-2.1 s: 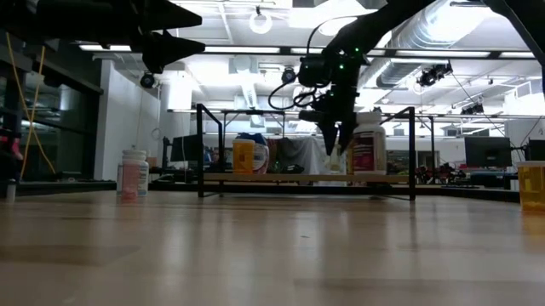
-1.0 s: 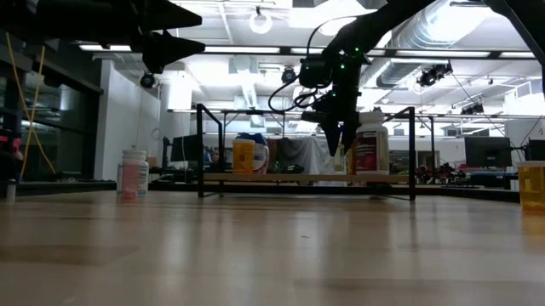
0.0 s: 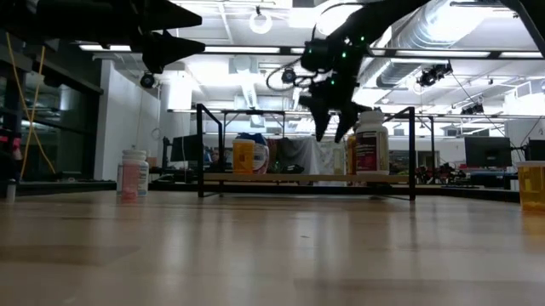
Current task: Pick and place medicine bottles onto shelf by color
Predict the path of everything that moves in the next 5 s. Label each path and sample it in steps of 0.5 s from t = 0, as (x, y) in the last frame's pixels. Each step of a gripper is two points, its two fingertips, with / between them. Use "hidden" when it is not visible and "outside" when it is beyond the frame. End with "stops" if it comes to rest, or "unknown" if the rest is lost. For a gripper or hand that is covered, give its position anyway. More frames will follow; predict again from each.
robot's right gripper: (319, 142)/(336, 143) (299, 112)/(310, 117) (314, 46)/(316, 64) (325, 37)/(327, 54) (325, 39)/(327, 57) (326, 42)/(328, 59) (326, 42)/(328, 59) (326, 41)/(328, 60) (326, 44)/(329, 63) (326, 44)/(329, 64) (399, 114)/(411, 122)

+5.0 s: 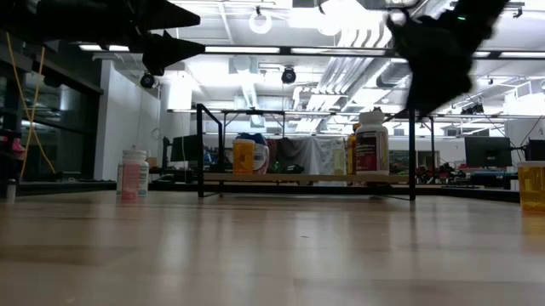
small amber bottle: (533, 186) (533, 186) (530, 181) (527, 176) (512, 170) (448, 162) (385, 154) (335, 148) stops
robot's right gripper: (399, 114)/(411, 122) (492, 152)/(511, 153) (506, 181)/(530, 181) (513, 182)/(531, 181) (491, 149)/(499, 151) (347, 84)/(353, 89) (322, 127)/(329, 127) (328, 146)/(336, 145) (322, 145)/(331, 144) (325, 151)/(334, 150) (323, 150)/(331, 149)

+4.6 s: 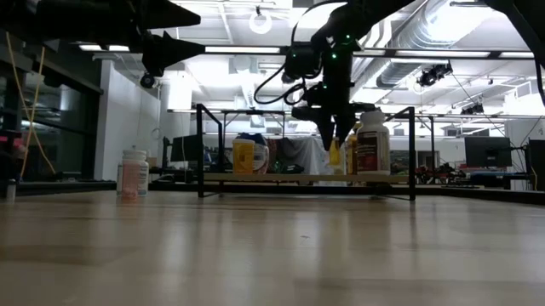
small amber bottle: (334, 151) (331, 147) (328, 143) (325, 139) (326, 148) (330, 155) (333, 160) stops
robot's left gripper: (205, 47)/(200, 20) (205, 47)/(200, 20) (205, 47)/(200, 20) (205, 47)/(200, 20) (205, 47)/(200, 20) (205, 47)/(200, 21) (205, 48)/(200, 20) (205, 47)/(200, 20) (204, 54)/(201, 30) (203, 58)/(200, 34) (203, 59)/(199, 36)
robot's right gripper: (327, 152)/(336, 150) (323, 150)/(330, 149) (324, 151)/(330, 150) (321, 136)/(324, 136) (322, 146)/(324, 146) (329, 158)/(332, 157) (327, 158)/(331, 158) (321, 151)/(329, 149) (288, 98)/(294, 105) (296, 41)/(298, 60) (299, 36)/(299, 54)

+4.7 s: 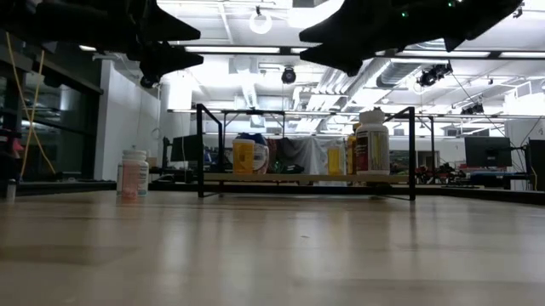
small pink bottle: (130, 179) (130, 179) (130, 179) (130, 179) (130, 179) (130, 179) (130, 179) (132, 178) (136, 175) (152, 166) (219, 135)
robot's left gripper: (203, 58)/(199, 36) (202, 65)/(199, 43) (182, 99)/(190, 81) (145, 126)/(160, 114) (124, 166)/(142, 163) (131, 175)/(149, 172) (131, 175)/(145, 173) (133, 174)/(142, 173) (141, 168)/(148, 167) (153, 164)/(159, 161) (220, 128)/(225, 123)
robot's right gripper: (300, 39)/(300, 57) (299, 36)/(299, 55) (301, 46)/(301, 64) (301, 47)/(301, 64) (301, 46)/(301, 64) (301, 46)/(301, 64) (301, 47)/(301, 64) (301, 47)/(301, 64) (301, 47)/(301, 64) (301, 47)/(301, 64) (298, 22)/(298, 42)

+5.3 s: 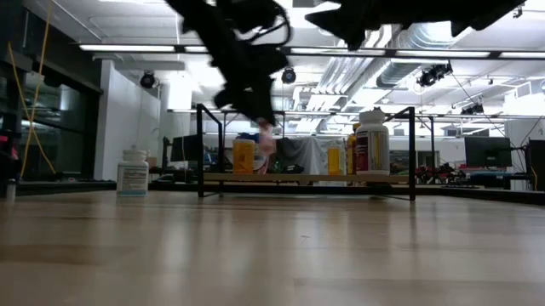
small pink bottle: (266, 137) (302, 143) (310, 155) (317, 159) (321, 160) stops
robot's left gripper: (265, 129)/(272, 127) (307, 134)/(313, 134) (314, 148)/(320, 147) (319, 148)/(325, 146) (321, 150)/(327, 148) (324, 152)/(331, 150) (315, 150)/(327, 147) (279, 123)/(289, 121) (224, 92)/(229, 86) (164, 105)/(166, 103) (143, 143)/(147, 139)
robot's right gripper: outside/(304, 18) outside outside outside outside outside outside outside stops

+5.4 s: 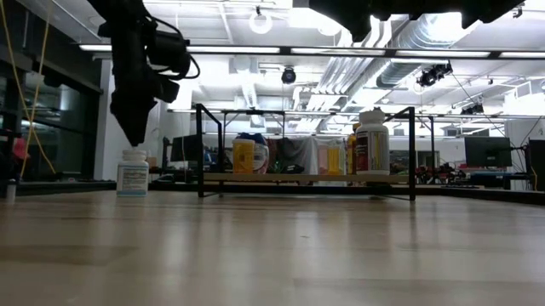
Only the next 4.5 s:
white bottle with blue label: (133, 173) (131, 173) (131, 173) (141, 159) (157, 134) (173, 109) (236, 115) (280, 142) (286, 154) (288, 154)
robot's left gripper: (135, 146)/(140, 144) (134, 156)/(137, 154) (122, 167)/(122, 167) (132, 169)/(132, 170) (130, 167)/(128, 167) (145, 126)/(141, 118) (248, 99)/(245, 97) (283, 142)/(283, 144) (284, 146)/(285, 148) (277, 142)/(279, 145)

